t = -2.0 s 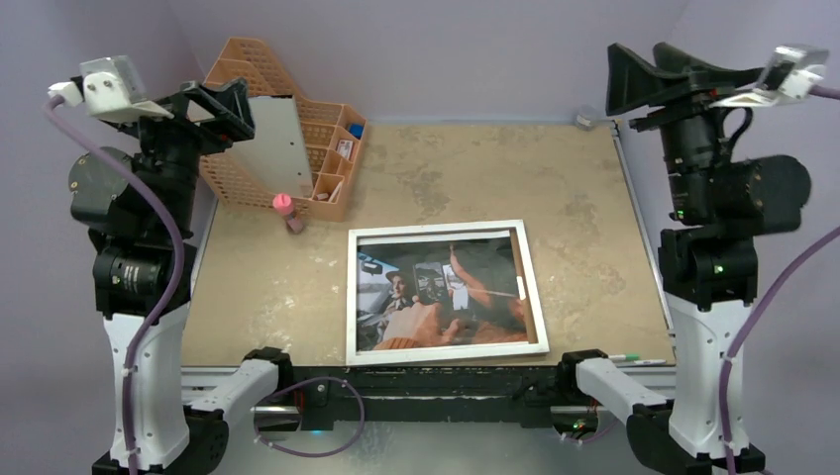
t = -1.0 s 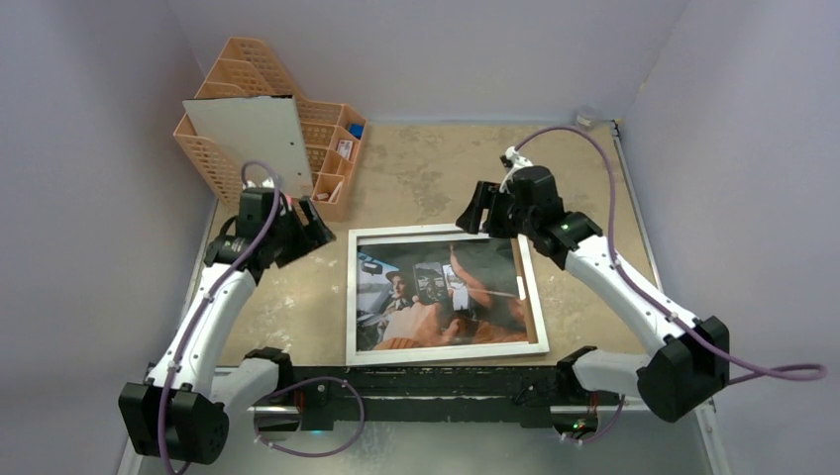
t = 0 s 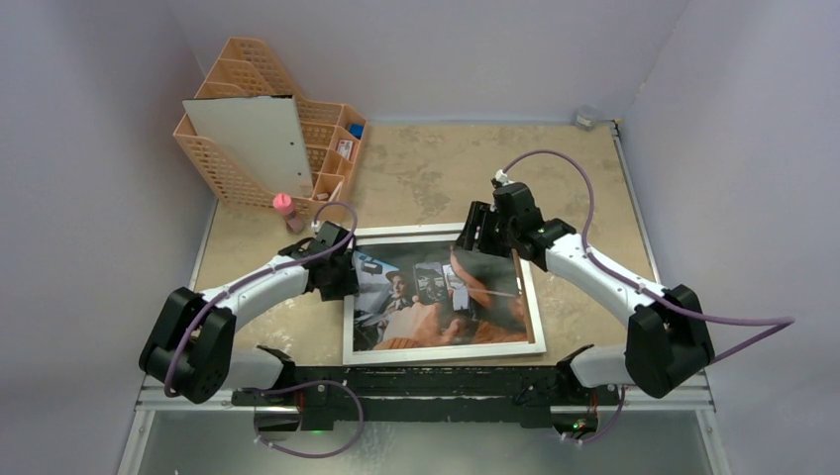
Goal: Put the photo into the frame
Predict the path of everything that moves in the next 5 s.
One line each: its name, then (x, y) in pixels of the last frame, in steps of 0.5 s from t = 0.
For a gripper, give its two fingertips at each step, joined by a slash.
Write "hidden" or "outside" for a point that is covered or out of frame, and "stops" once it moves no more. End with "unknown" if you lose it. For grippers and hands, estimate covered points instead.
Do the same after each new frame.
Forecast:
white wooden picture frame: (441, 291) (438, 287) (436, 269) (436, 252) (434, 247) (433, 244) (436, 244) (438, 232) (433, 195) (423, 150) (450, 142)
robot's left gripper: (343, 296)/(357, 292) (343, 283)/(352, 282) (342, 253)/(351, 253) (349, 218)/(358, 218) (351, 215)/(360, 216) (352, 212)/(361, 213) (353, 211)/(362, 212) (347, 190)/(367, 191) (282, 128)/(326, 116) (231, 137)/(274, 110) (327, 184)/(364, 172)
robot's right gripper: (458, 243)/(479, 247) (454, 245)/(475, 249) (425, 270)/(449, 259) (402, 311)/(422, 285) (407, 313)/(427, 283) (411, 327)/(423, 296) (420, 307)/(424, 297) (417, 294)/(420, 287) (402, 267)/(406, 260) (383, 183)/(389, 178) (416, 138)/(420, 138)

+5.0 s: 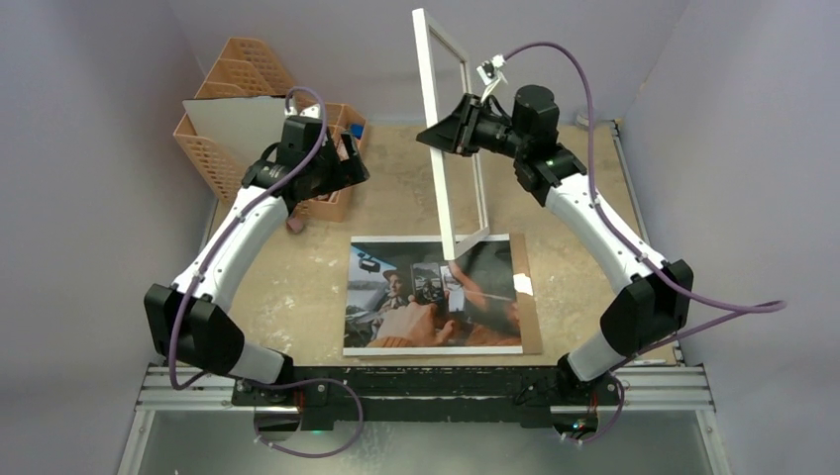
white wooden picture frame: (453, 142) (425, 148) (432, 165) (456, 187) (469, 199) (483, 206) (487, 210) (487, 210) (487, 210) (504, 208) (520, 209)
robot's left gripper: (331, 185)/(367, 173) (356, 192)/(388, 182) (361, 196)/(391, 185) (381, 194)/(408, 182) (392, 197)/(418, 186) (397, 193)/(423, 183) (399, 192)/(424, 183) (371, 232)/(391, 227) (367, 273)/(380, 269) (365, 272)/(378, 268) (338, 271)/(368, 263)
robot's right gripper: (418, 136)/(421, 137) (409, 118)/(410, 121) (423, 123)/(422, 127) (483, 133)/(480, 140) (515, 162)/(516, 175) (529, 170)/(539, 185) (554, 168)/(574, 184) (431, 191)/(441, 195) (401, 236)/(409, 239) (431, 227)/(442, 229) (436, 233)/(453, 235)

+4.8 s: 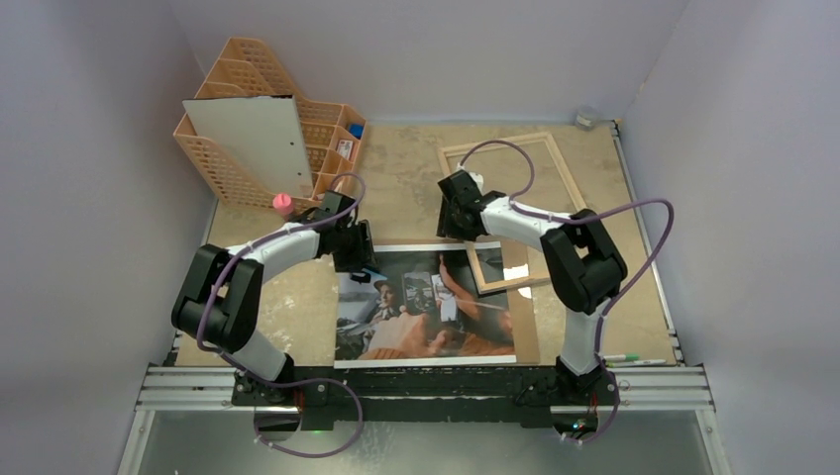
printed photo: (423, 303) (423, 303) (425, 303) (423, 298) (414, 289) stops
robot's left gripper: (359, 269)/(376, 264) (327, 279)/(358, 268) (341, 288)/(355, 279) (346, 279)/(348, 277) (343, 239)/(344, 238) (306, 256)/(331, 242) (337, 320)/(361, 307) (348, 339)/(371, 329) (354, 339)/(364, 334) (360, 337)/(367, 333) (363, 349)/(373, 342)
robot's right gripper: (443, 233)/(458, 236) (429, 238)/(448, 239) (430, 252)/(450, 253) (425, 252)/(444, 253) (424, 252)/(442, 251) (418, 259)/(439, 257) (421, 285)/(447, 286) (421, 284)/(448, 283) (415, 278)/(441, 276) (412, 276)/(437, 274) (408, 275)/(432, 272)

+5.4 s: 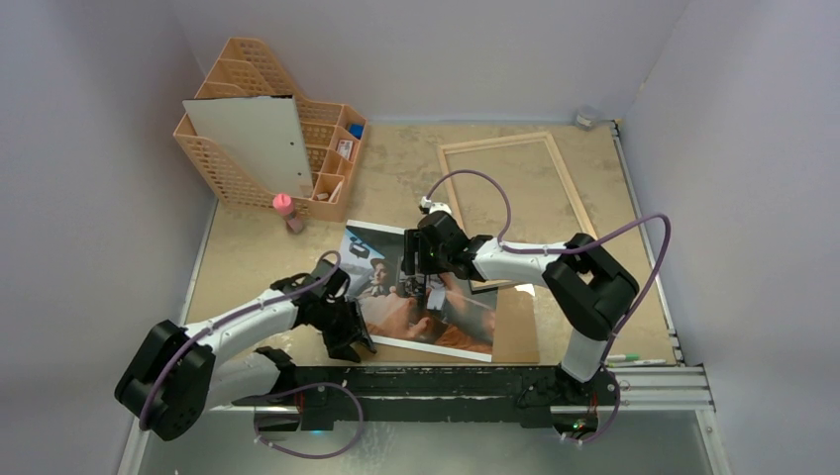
printed photo: (416, 290) (416, 290) (416, 289) (416, 289) (416, 288) (417, 287) (417, 286) (419, 284) (410, 278) (406, 273) (403, 270)
clear plastic sheet: (444, 300) (444, 300) (445, 300) (447, 300) (448, 299) (448, 298) (449, 297) (449, 294) (437, 289) (430, 286) (424, 285)
robot's left gripper: (360, 359)/(375, 350) (362, 363)/(382, 352) (370, 363)/(387, 350) (378, 360)/(388, 350) (382, 346)/(385, 344) (387, 333)/(390, 330) (388, 340)/(392, 336) (386, 336)/(388, 335) (368, 319)/(370, 318) (358, 302)/(361, 301) (353, 285)/(355, 284)
robot's right gripper: (406, 273)/(429, 271) (402, 271)/(425, 269) (392, 271)/(413, 269) (390, 272)/(410, 270) (391, 273)/(411, 271) (392, 275)/(413, 273) (392, 275)/(413, 274) (391, 273)/(412, 272) (406, 277)/(434, 273) (397, 263)/(420, 247) (365, 324)/(388, 301)

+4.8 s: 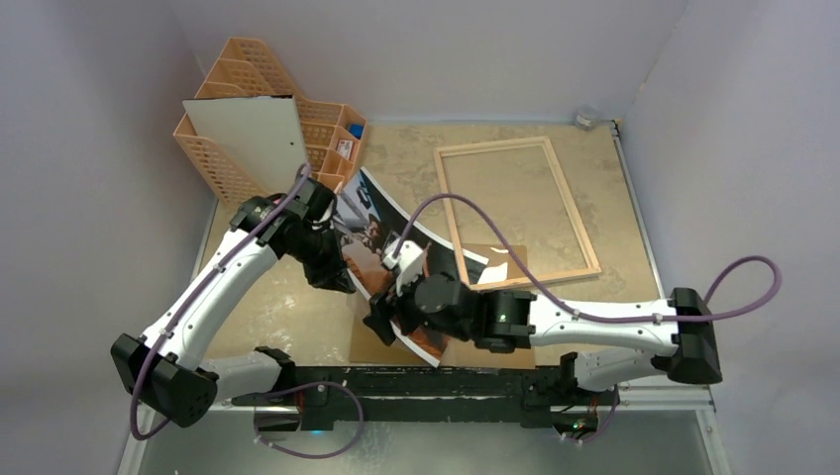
printed photo: (404, 269) (402, 272) (401, 273) (399, 275) (388, 276) (382, 278) (386, 284) stops
clear plastic sheet: (425, 285) (423, 286) (423, 287) (420, 290) (408, 294) (387, 293) (365, 288) (372, 253) (406, 197) (436, 164) (441, 160)
robot's left gripper: (352, 290)/(355, 289) (362, 283)/(364, 281) (363, 283)/(365, 282) (348, 283)/(369, 272) (310, 254)/(348, 245) (294, 174)/(333, 164) (260, 147)/(297, 129) (214, 122)/(252, 94) (288, 140)/(321, 122) (344, 124)/(372, 114) (405, 146)/(441, 152)
robot's right gripper: (366, 316)/(390, 292) (354, 322)/(376, 303) (373, 304)/(378, 301) (372, 299)/(372, 299) (351, 309)/(351, 309) (349, 257)/(349, 257) (348, 232)/(348, 232) (372, 179)/(372, 179) (418, 120)/(418, 120) (438, 45)/(438, 45) (444, 60)/(444, 60)

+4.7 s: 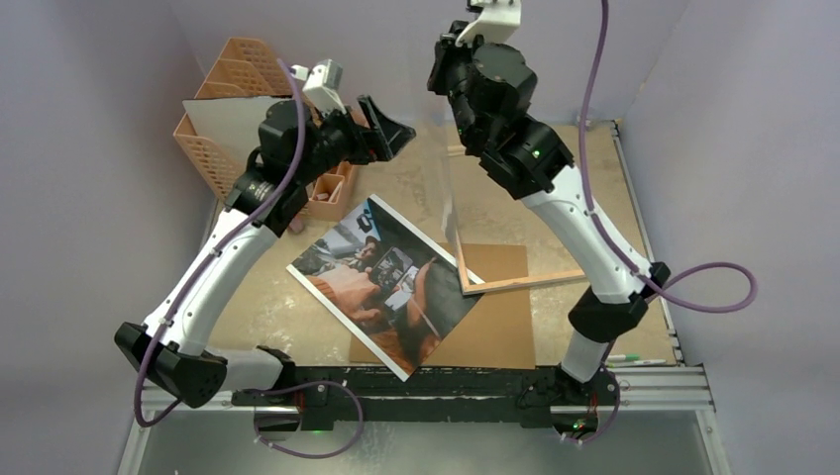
white wooden picture frame: (515, 211) (515, 211) (515, 211) (515, 211) (515, 211) (515, 211) (513, 211) (508, 210) (492, 207) (476, 205) (473, 212)
clear plastic sheet: (446, 157) (438, 161) (430, 165) (423, 168) (410, 172) (395, 170) (388, 165) (386, 164) (383, 163) (394, 168) (445, 187)
robot's left gripper: (381, 132)/(412, 130) (418, 152)/(458, 161) (430, 165)/(436, 165) (422, 169)/(425, 170) (416, 169)/(419, 170) (387, 138)/(390, 138) (375, 131)/(378, 130) (375, 131)/(378, 131) (368, 129)/(371, 128) (362, 128)/(365, 127) (377, 129)/(380, 129)
robot's right gripper: (441, 41)/(441, 41) (445, 59)/(445, 59) (446, 58)/(446, 58) (426, 58)/(453, 66) (460, 36)/(504, 50) (435, 165)/(469, 167) (444, 228)/(468, 226) (452, 235)/(459, 234) (440, 213)/(443, 213) (405, 220)/(415, 221) (424, 160)/(453, 171)

